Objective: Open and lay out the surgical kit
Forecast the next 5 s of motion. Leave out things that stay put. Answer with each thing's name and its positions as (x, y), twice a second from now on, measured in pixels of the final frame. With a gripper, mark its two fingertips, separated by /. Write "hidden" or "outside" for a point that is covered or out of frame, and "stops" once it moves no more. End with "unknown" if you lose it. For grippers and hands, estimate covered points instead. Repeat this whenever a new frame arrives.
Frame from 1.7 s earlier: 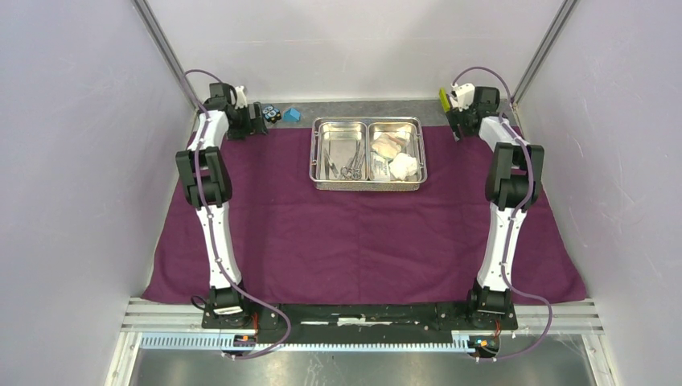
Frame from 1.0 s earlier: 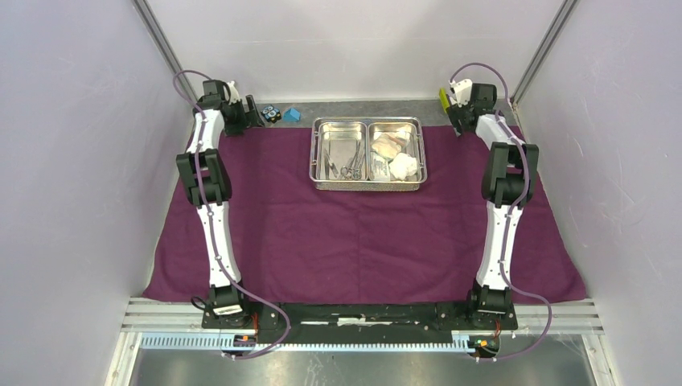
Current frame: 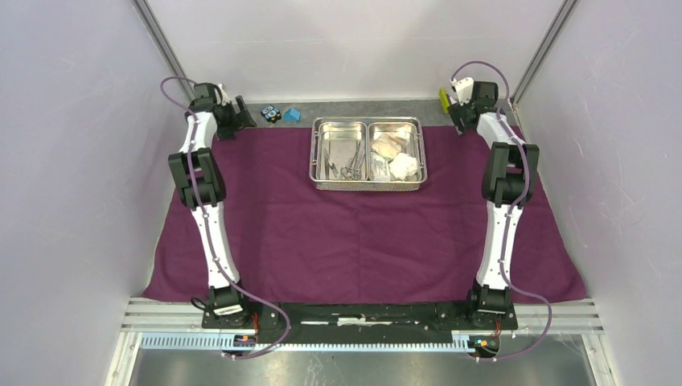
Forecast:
robot's left gripper: (234, 136)/(254, 126) (221, 140)/(245, 137) (210, 210)/(233, 219) (200, 236)/(222, 249) (189, 251)/(213, 264) (176, 227)/(202, 241) (235, 218)/(251, 239) (243, 244)/(255, 266) (238, 251)/(248, 275) (236, 258)/(244, 283) (245, 212)/(259, 235)
robot's right gripper: (465, 127)/(486, 117) (478, 136)/(502, 122) (495, 232)/(514, 214) (504, 269)/(521, 249) (517, 280)/(534, 259) (519, 272)/(536, 250) (479, 232)/(493, 209) (457, 257)/(466, 234) (460, 259)/(468, 236) (464, 266)/(472, 242) (454, 239)/(464, 215)

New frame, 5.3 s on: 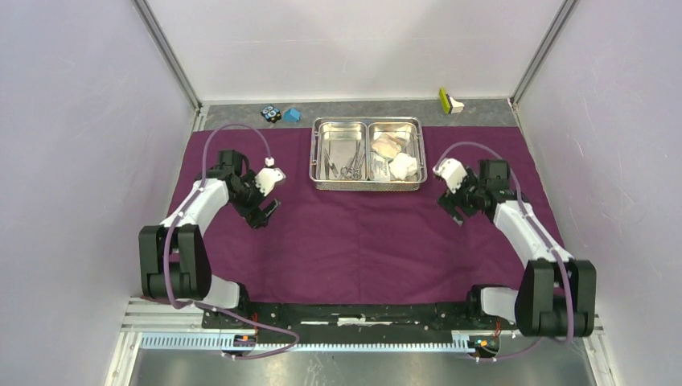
robot's left gripper: (250, 204)/(266, 224) (246, 229)/(259, 251) (241, 232)/(254, 256) (238, 234)/(251, 258) (233, 238)/(244, 263) (231, 226)/(243, 251) (237, 167)/(261, 181) (250, 144)/(274, 150) (236, 150)/(258, 147) (230, 161)/(252, 157) (243, 161)/(265, 160)
robot's right gripper: (449, 212)/(465, 193) (451, 191)/(470, 175) (472, 231)/(490, 213) (487, 263)/(503, 242) (493, 271)/(507, 249) (490, 254)/(505, 232) (451, 193)/(470, 172) (404, 154)/(421, 133) (390, 146)/(408, 125) (383, 140)/(401, 119) (378, 132)/(393, 114)

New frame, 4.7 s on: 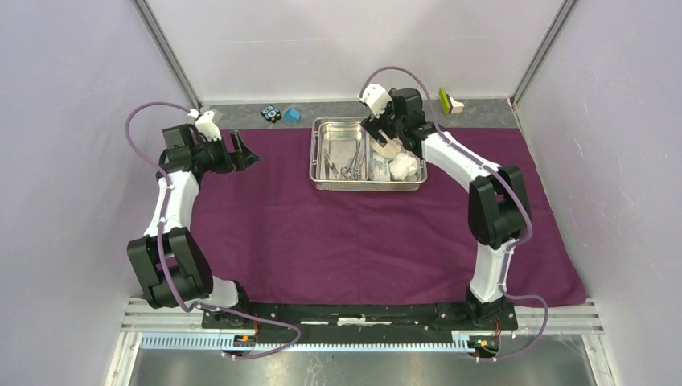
steel two-compartment tray: (368, 154) (368, 154) (368, 154) (368, 154) (368, 154) (368, 154) (367, 154) (363, 154) (343, 152) (336, 151) (329, 151)
clear bag of beige gloves: (390, 145) (390, 145) (390, 145) (390, 145) (390, 145) (390, 145) (389, 145) (386, 145) (367, 143) (360, 143) (354, 142)
flat white sealed packet: (380, 163) (380, 163) (380, 163) (380, 163) (380, 163) (380, 163) (380, 163) (375, 164) (357, 163) (350, 162) (343, 162)
white gauze wad: (403, 166) (403, 166) (403, 166) (403, 166) (403, 166) (403, 166) (402, 166) (399, 167) (379, 165) (372, 164) (366, 164)
robot's left gripper: (236, 160)/(258, 158) (245, 161)/(267, 161) (247, 161)/(268, 161) (258, 161)/(280, 163) (296, 143)/(314, 143) (311, 149)/(322, 147) (313, 148)/(318, 147) (310, 147)/(315, 146) (287, 147)/(291, 145) (282, 147)/(287, 145) (273, 147)/(277, 144)
robot's right gripper: (377, 131)/(395, 111) (377, 139)/(391, 124) (384, 145)/(394, 137) (381, 150)/(393, 139) (382, 137)/(395, 126) (384, 143)/(397, 131) (384, 149)/(397, 137) (381, 152)/(393, 140) (372, 147)/(385, 133) (358, 142)/(370, 127) (355, 141)/(367, 126)

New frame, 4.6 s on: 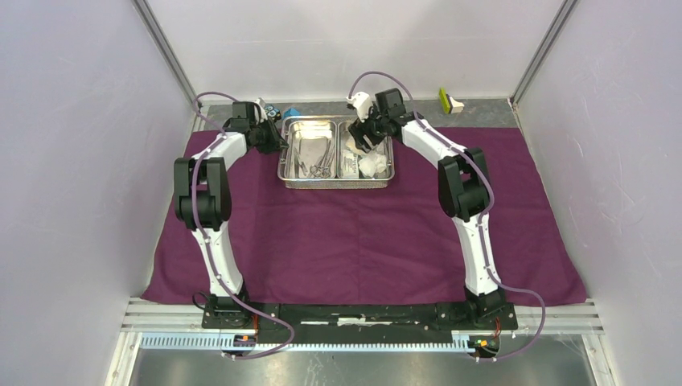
steel two-compartment tray: (336, 151) (327, 151) (318, 150) (310, 149) stops
clear bag of beige gloves: (360, 143) (352, 142) (344, 141) (336, 141) (335, 141) (335, 141) (335, 141) (335, 141) (336, 140) (338, 135) (387, 145)
flat white sealed packet: (350, 162) (341, 161) (332, 161) (325, 160) stops
white gauze wad: (372, 164) (363, 163) (355, 163) (347, 162) stops
robot's left gripper: (282, 147)/(286, 145) (271, 146)/(275, 144) (262, 145)/(266, 143) (258, 145)/(262, 142) (255, 144)/(261, 141) (238, 141)/(260, 132) (222, 132)/(249, 129) (226, 134)/(253, 133) stops
robot's right gripper: (358, 146)/(370, 131) (352, 140)/(365, 125) (345, 145)/(357, 129) (337, 144)/(350, 128) (331, 149)/(343, 133) (330, 148)/(342, 133) (327, 137)/(340, 120) (327, 147)/(338, 133) (332, 145)/(334, 142) (335, 136)/(335, 136) (391, 129)/(391, 129)

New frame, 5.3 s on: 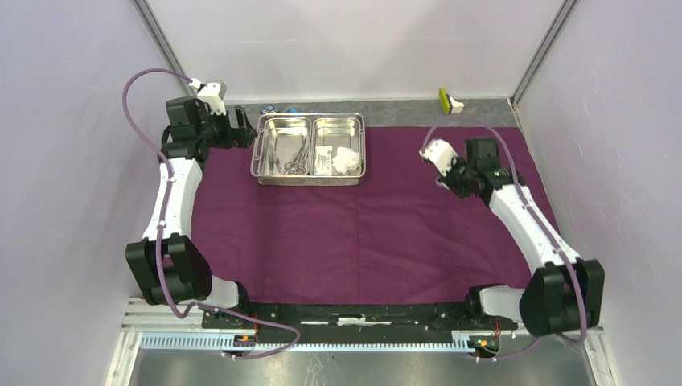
clear bag of beige gloves: (444, 179) (473, 235) (483, 243) (489, 240) stops
robot's left gripper: (228, 131)/(255, 132) (231, 132)/(258, 134) (234, 134)/(260, 136) (232, 135)/(258, 136) (236, 140)/(261, 140) (239, 148)/(264, 148) stops
robot's right gripper: (452, 185)/(452, 185) (477, 239)/(477, 239) (480, 248)/(482, 245) (477, 224)/(488, 207) (401, 165)/(410, 146) (327, 142)/(337, 125) (322, 155)/(334, 142) (324, 156)/(336, 145) (326, 152)/(333, 145) (329, 147)/(329, 147) (330, 144)/(330, 144)

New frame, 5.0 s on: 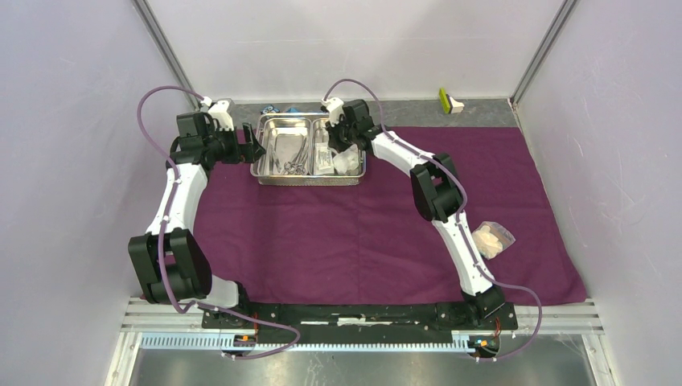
flat white sealed packet: (324, 159) (325, 159) (324, 159) (323, 157) (328, 152) (338, 141) (353, 134) hidden hidden (331, 167) (331, 167)
robot's left gripper: (239, 150)/(264, 151) (240, 150)/(265, 151) (241, 151)/(265, 152) (241, 152)/(265, 153) (242, 155)/(266, 155) (256, 151)/(278, 153) (308, 122)/(322, 135) (347, 137)/(349, 161) (325, 136)/(337, 156) (338, 146)/(352, 162) (342, 152)/(357, 168)
robot's right gripper: (331, 144)/(331, 144) (328, 144)/(337, 137) (326, 145)/(333, 140) (327, 145)/(329, 143) (330, 142)/(330, 142) (335, 113)/(335, 113) (353, 120)/(353, 120) (364, 143)/(364, 143) (375, 153)/(375, 153) (387, 158)/(391, 153) (392, 160)/(395, 156)

